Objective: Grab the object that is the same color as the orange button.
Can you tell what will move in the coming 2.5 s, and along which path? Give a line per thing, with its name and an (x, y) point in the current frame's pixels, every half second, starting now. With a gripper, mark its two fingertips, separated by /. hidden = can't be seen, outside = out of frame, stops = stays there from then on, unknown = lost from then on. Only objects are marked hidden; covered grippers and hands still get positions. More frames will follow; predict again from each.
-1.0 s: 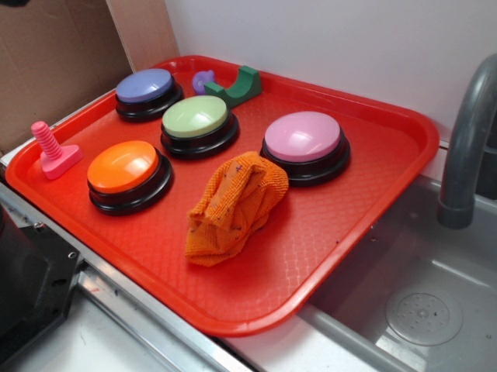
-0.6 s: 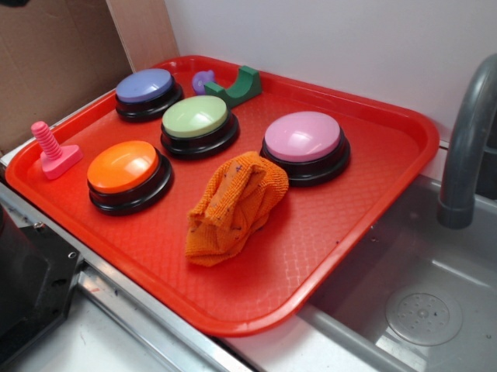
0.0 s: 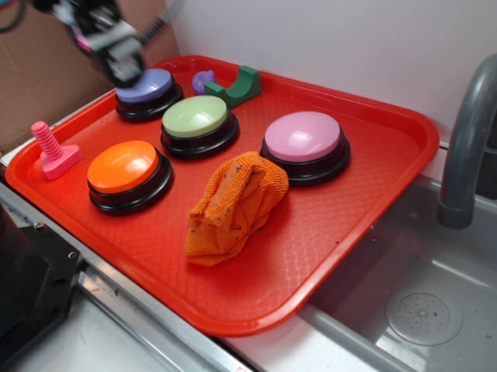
orange cloth: (235, 208) (237, 213) (239, 217) (240, 218) (229, 209) (196, 160)
robot's right gripper: (113, 64)/(137, 86) (218, 147)/(239, 177) (248, 202)/(268, 239) (252, 210)/(274, 242) (244, 210)/(258, 232) (215, 164)/(228, 177)

